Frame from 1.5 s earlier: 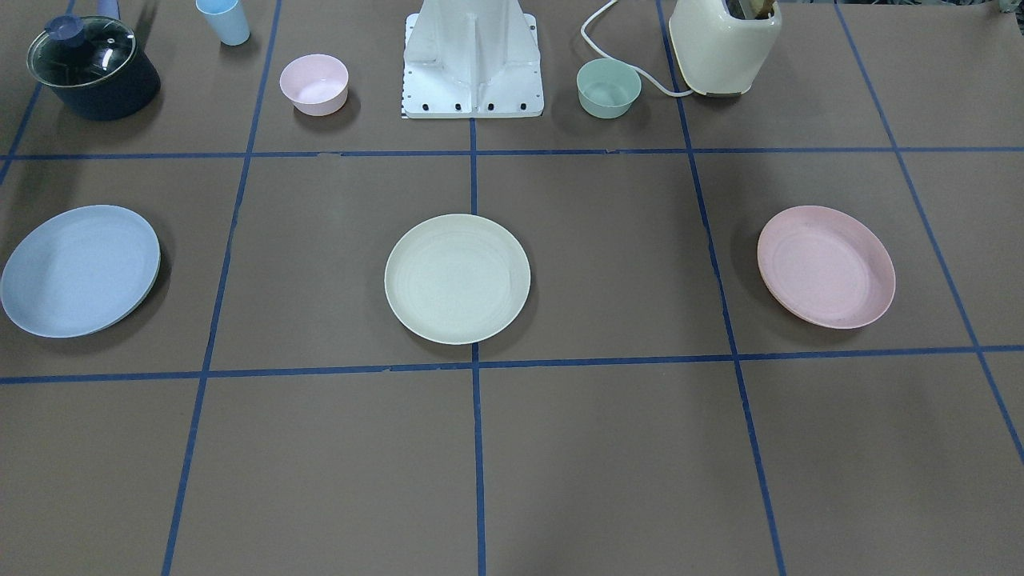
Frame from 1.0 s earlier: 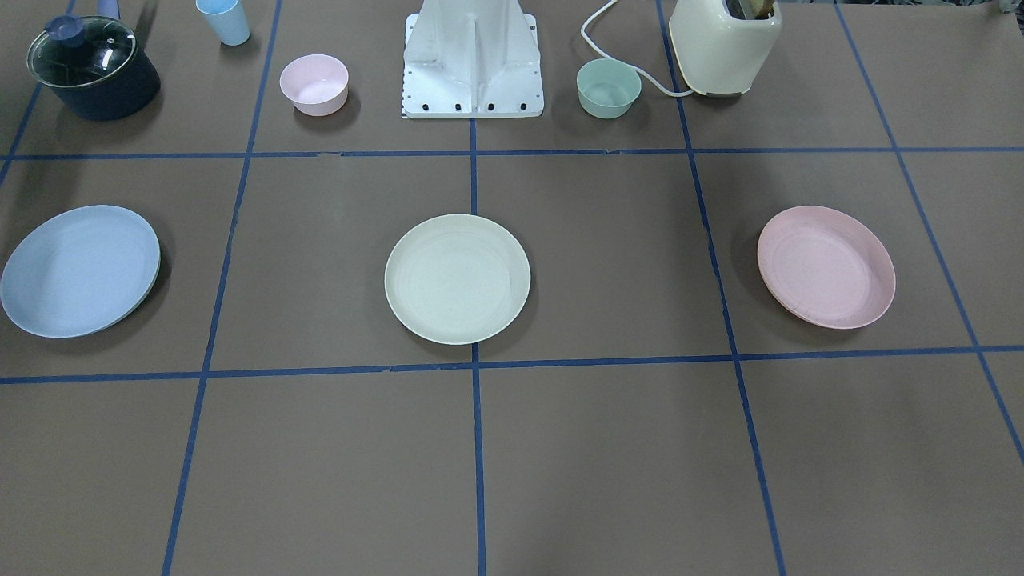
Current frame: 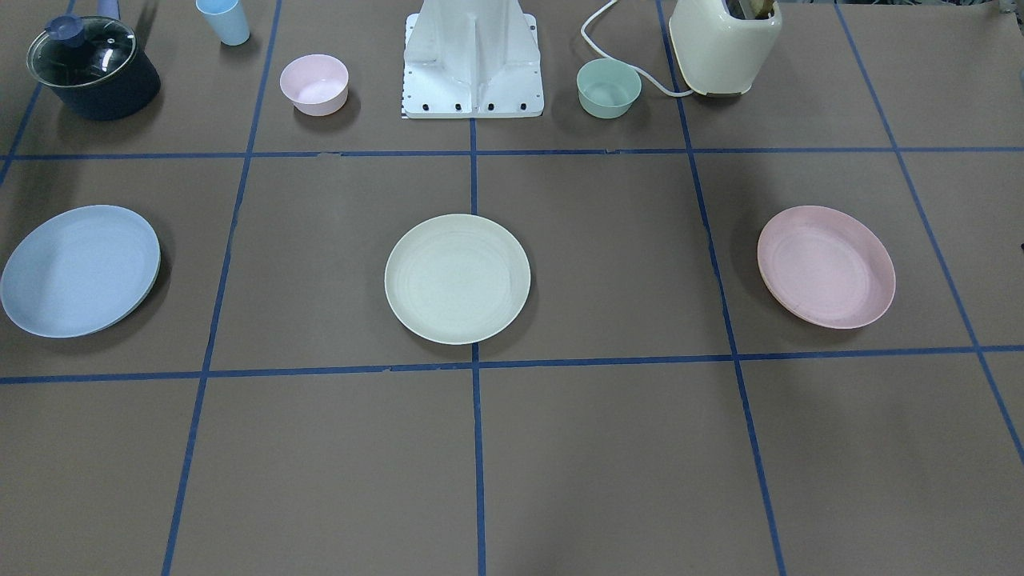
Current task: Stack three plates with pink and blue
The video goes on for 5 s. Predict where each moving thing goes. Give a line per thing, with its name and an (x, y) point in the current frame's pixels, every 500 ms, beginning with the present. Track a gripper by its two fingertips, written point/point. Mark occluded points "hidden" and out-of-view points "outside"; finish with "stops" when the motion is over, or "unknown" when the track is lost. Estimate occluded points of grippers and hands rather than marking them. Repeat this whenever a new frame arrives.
pink plate: (826, 267) (826, 267) (826, 267) (826, 267) (822, 266) (816, 264) (803, 260) (790, 256) (769, 253) (723, 253) (669, 251)
robot's left gripper: outside (959, 259)/(910, 251) (914, 265)/(870, 264) (895, 268)/(868, 268) (881, 269)/(874, 269) (872, 260)/(869, 259) (881, 247)/(879, 247) (867, 244)/(865, 244) (846, 242)/(844, 242) (792, 239)/(790, 239) (755, 242)/(753, 242)
robot's right gripper: outside outside outside outside outside outside outside outside (28, 269)/outside (54, 276)/(0, 284) (48, 278)/(28, 281)

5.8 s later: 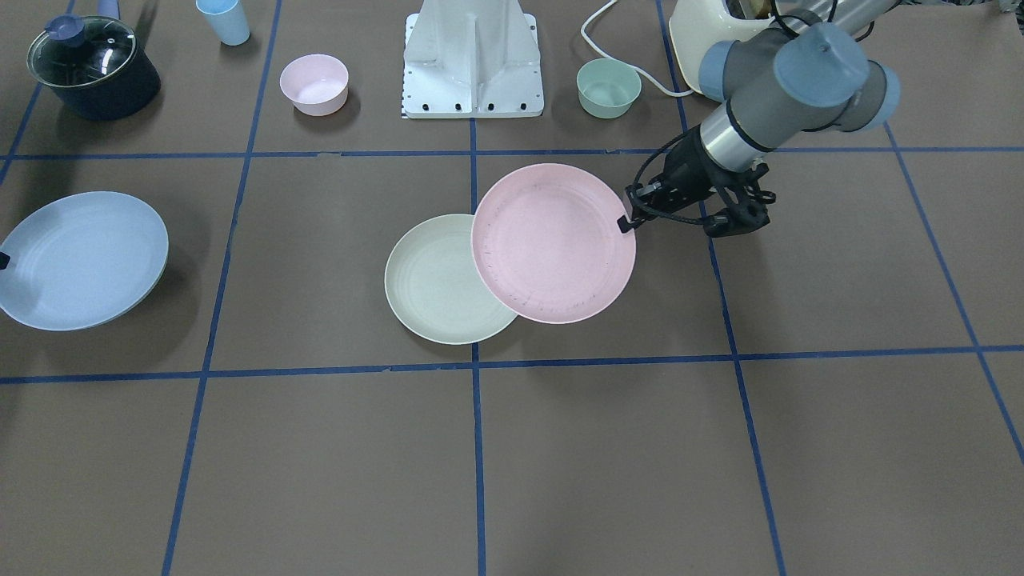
pink plate: (554, 243) (514, 255) (474, 268) (462, 273) (457, 276) (453, 278) (453, 278) (453, 278) (453, 278) hidden hidden
light blue plate: (82, 261) (83, 251) (84, 242) (98, 241) (115, 243) (133, 245) (259, 256) (386, 267) (437, 266) (448, 268) (450, 272)
robot's left gripper: (625, 228)/(622, 229) (558, 243)/(556, 243) (538, 254)/(535, 254) (524, 248)/(522, 248) (528, 248)/(516, 249) (577, 259)/(528, 260) (641, 258)/(587, 252) (685, 260)/(628, 249) (716, 264)/(659, 255) (718, 265)/(661, 256) (727, 269)/(670, 260)
robot's right gripper: (11, 265)/(8, 266) (6, 256)/(4, 257) (12, 250)/(10, 251) (14, 247)/(12, 247) (16, 248)/(14, 249) (60, 255)/(58, 256) (193, 264)/(191, 264) (314, 275)/(311, 276) (371, 267)/(369, 267) (382, 270)/(377, 271) (381, 277)/(332, 287)

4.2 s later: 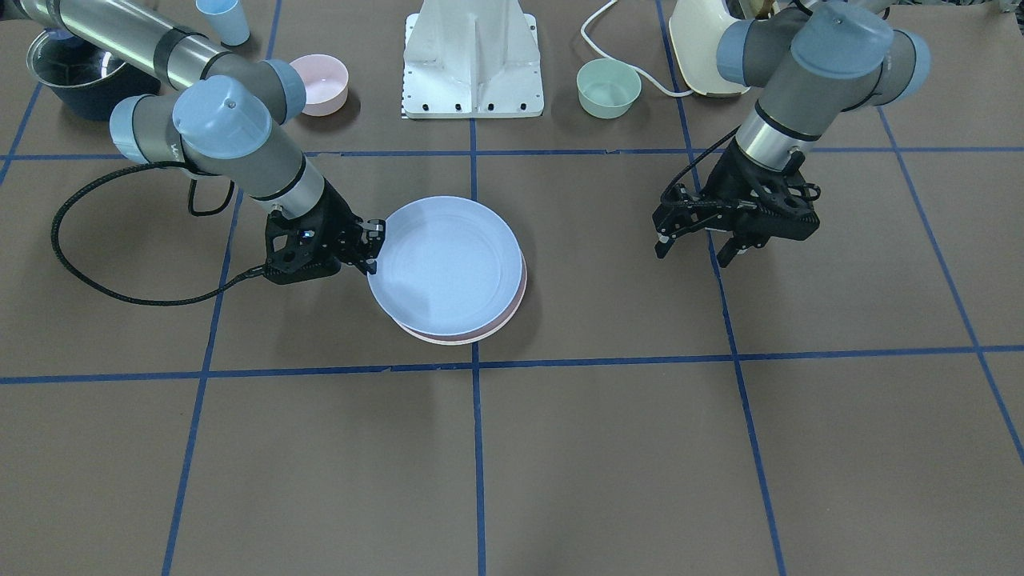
robot's left gripper: (717, 264)/(660, 255) (718, 265)/(661, 257) (747, 272)/(688, 262) (899, 287)/(831, 271) outside/(990, 257) outside outside outside outside outside outside
robot's right gripper: (374, 268)/(371, 269) (392, 269)/(372, 273) (345, 287)/(289, 301) (139, 318)/(69, 342) outside outside outside outside outside outside outside

